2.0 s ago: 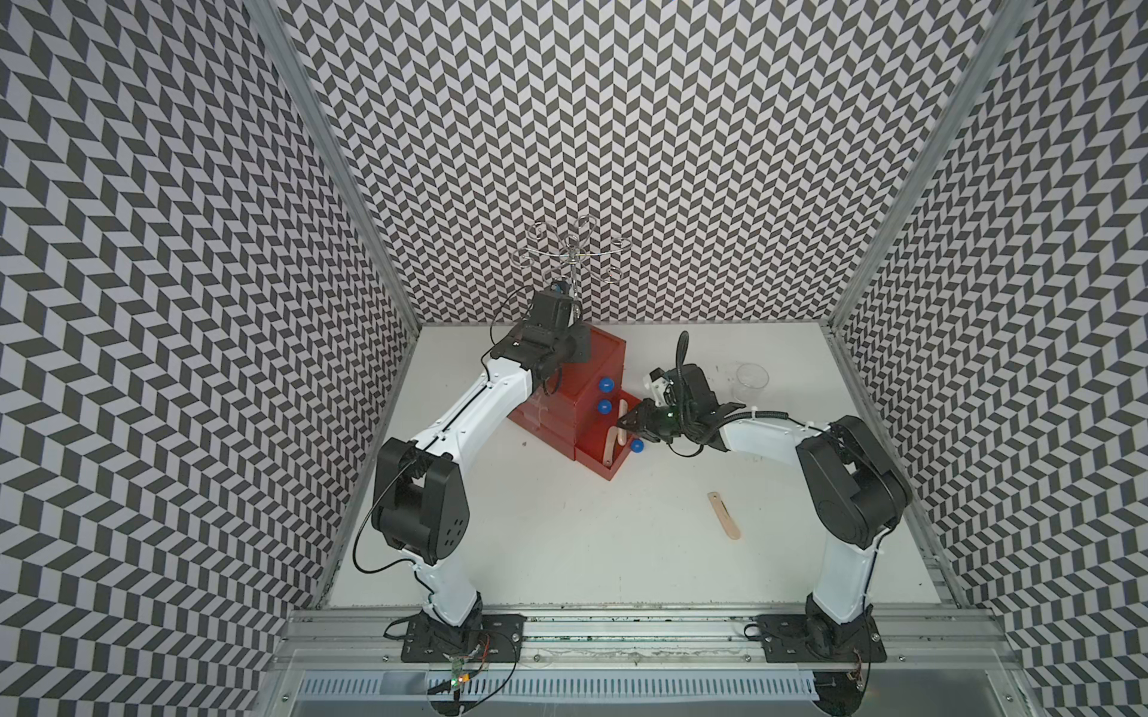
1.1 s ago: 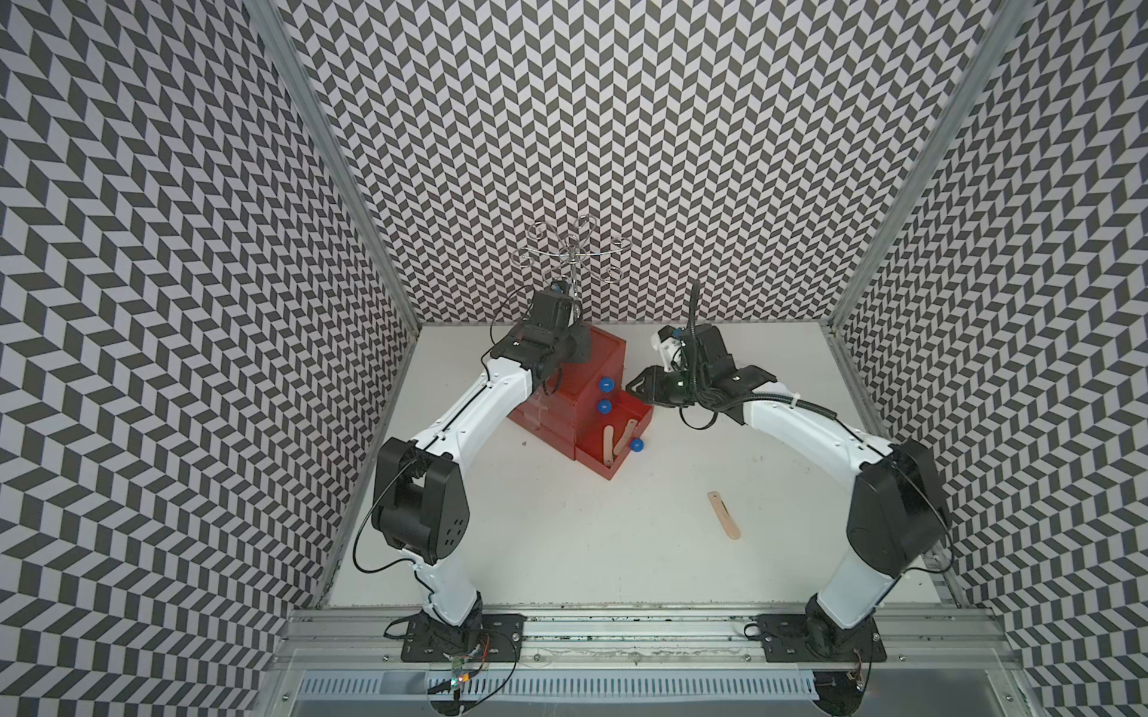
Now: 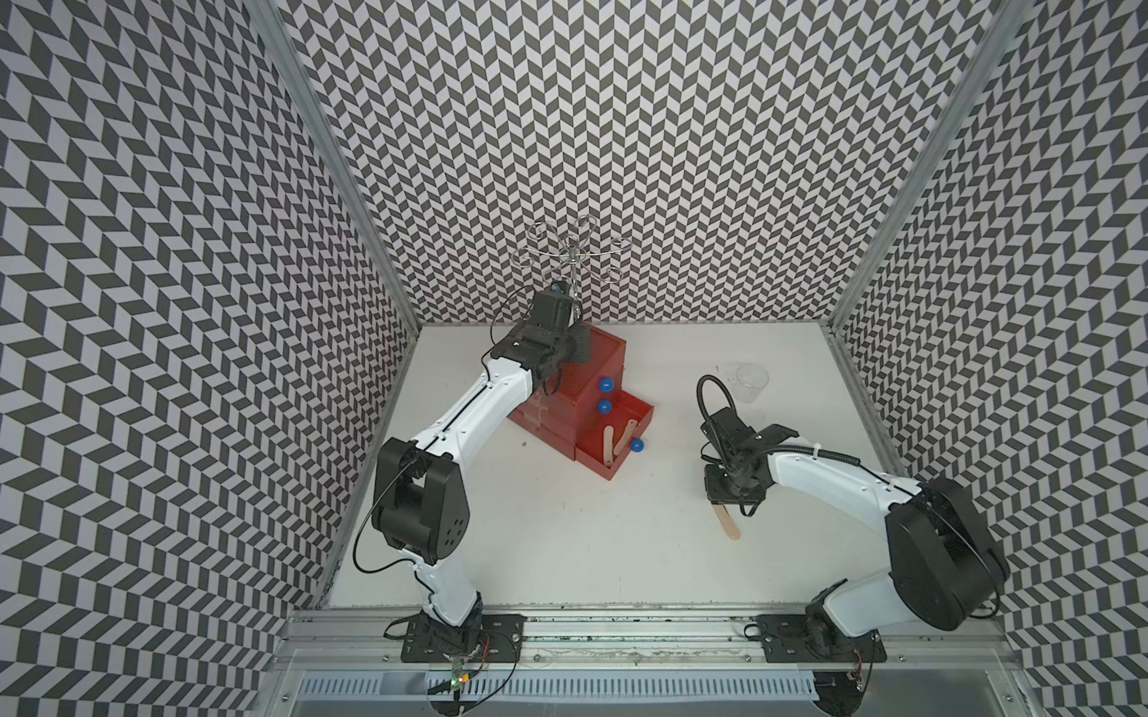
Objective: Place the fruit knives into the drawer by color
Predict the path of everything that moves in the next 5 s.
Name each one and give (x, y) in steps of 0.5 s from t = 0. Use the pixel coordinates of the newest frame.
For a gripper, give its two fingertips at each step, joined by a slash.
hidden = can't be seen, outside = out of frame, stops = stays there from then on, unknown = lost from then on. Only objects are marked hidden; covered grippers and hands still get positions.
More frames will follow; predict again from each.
peach fruit knife: (723, 514) (723, 514) (723, 514) (720, 512) (709, 496) (697, 473) (673, 442) (637, 419) (622, 419) stops
right gripper: (712, 502)/(726, 498) (714, 509)/(728, 504) (717, 515)/(729, 510) (716, 514)/(726, 510) (703, 498)/(714, 495) (691, 475)/(702, 473) (665, 444)/(676, 443) (632, 420)/(640, 421) (618, 419)/(625, 421) stops

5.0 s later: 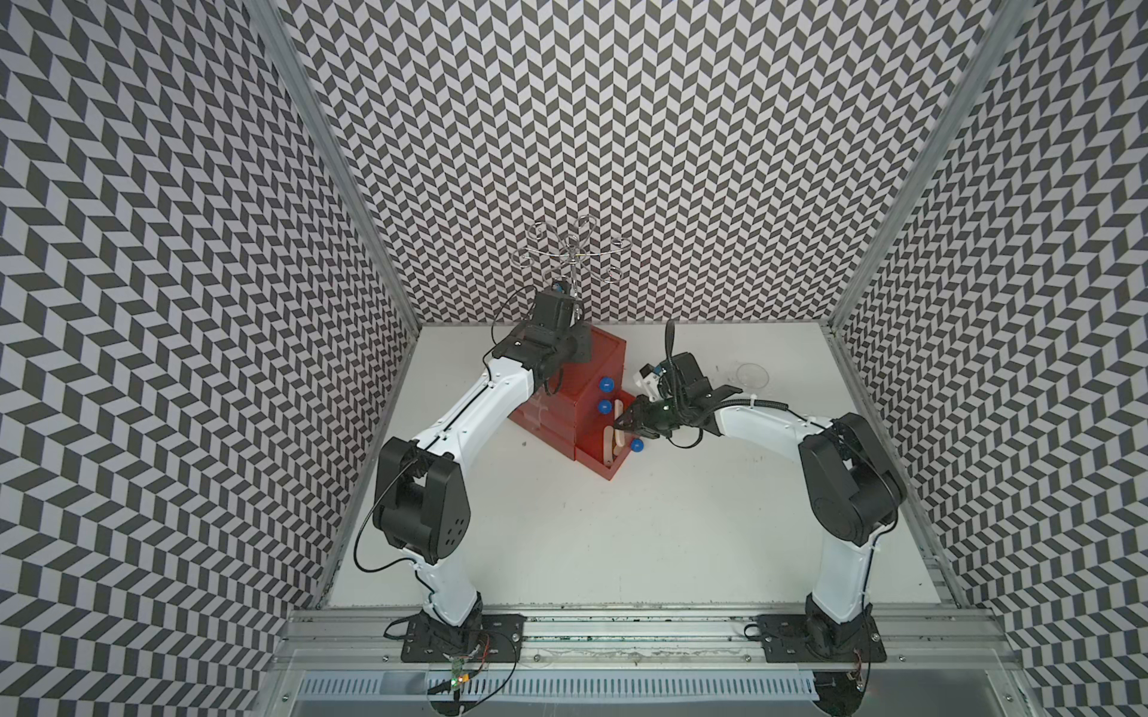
peach fruit knife: (619, 423) (603, 435) (596, 437) (596, 437) (596, 437) (595, 437) (590, 437) (579, 439) hidden hidden hidden
red drawer with blue knob: (608, 434) (608, 434) (608, 434) (608, 434) (608, 434) (607, 433) (602, 430) (590, 425) (582, 420) stops
right gripper: (615, 423)/(622, 425) (617, 416)/(627, 421) (632, 412)/(640, 416) (650, 431)/(657, 436) (651, 449)/(657, 454) (643, 452)/(649, 456) (632, 446)/(638, 449) (621, 439)/(626, 443) (611, 436)/(617, 439) stops

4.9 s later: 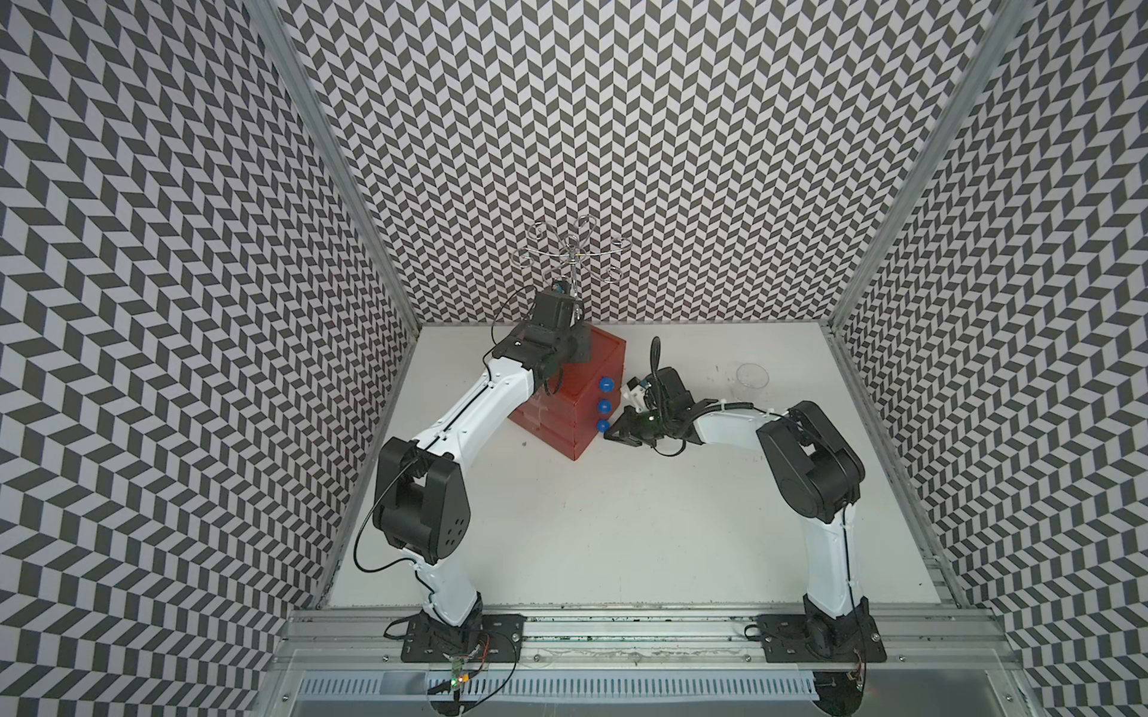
left gripper: (551, 344)/(587, 355) (540, 346)/(579, 355) (504, 348)/(550, 353) (450, 368)/(503, 365) (414, 416)/(464, 396) (428, 424)/(477, 409) (436, 421)/(484, 409) (445, 415)/(493, 409) (450, 407)/(499, 403) stops
right gripper: (603, 434)/(610, 437) (617, 421)/(624, 425) (664, 415)/(672, 430) (719, 404)/(724, 443) (764, 421)/(752, 460) (779, 426)/(762, 465) (775, 422)/(760, 458) (777, 410)/(764, 446) (768, 401)/(757, 439) stops

